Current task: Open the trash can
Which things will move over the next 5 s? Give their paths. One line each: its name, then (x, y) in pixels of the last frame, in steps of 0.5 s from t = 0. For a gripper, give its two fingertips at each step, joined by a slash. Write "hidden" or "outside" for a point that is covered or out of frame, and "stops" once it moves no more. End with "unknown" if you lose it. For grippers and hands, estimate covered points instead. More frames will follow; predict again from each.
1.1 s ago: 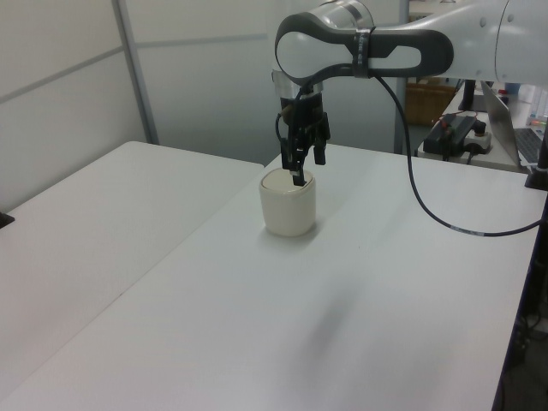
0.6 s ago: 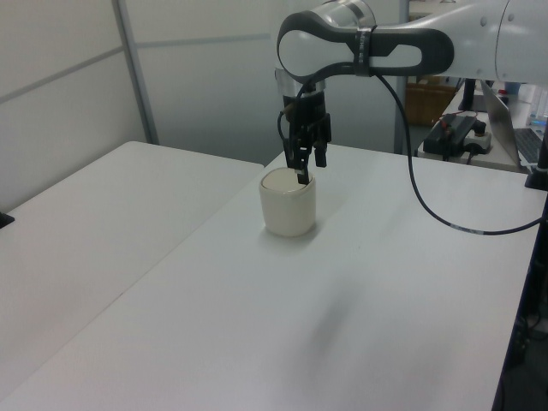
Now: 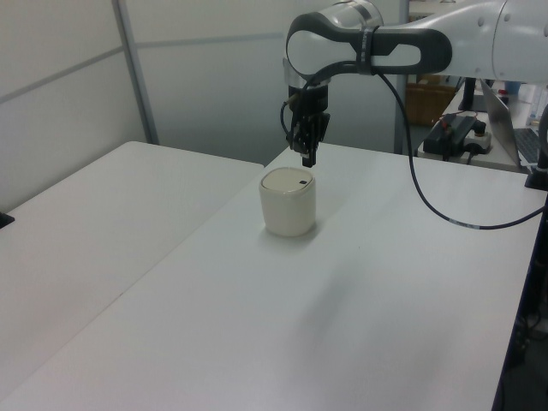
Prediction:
gripper: (311, 164)/(308, 167) (306, 165)/(305, 165) (302, 178)/(301, 179) (300, 176)/(300, 176) (312, 158)/(310, 160) (322, 147)/(307, 157) (309, 148)/(288, 165) (314, 153)/(293, 171) (305, 158)/(286, 177) (304, 160)/(285, 180) (298, 171)/(280, 192)

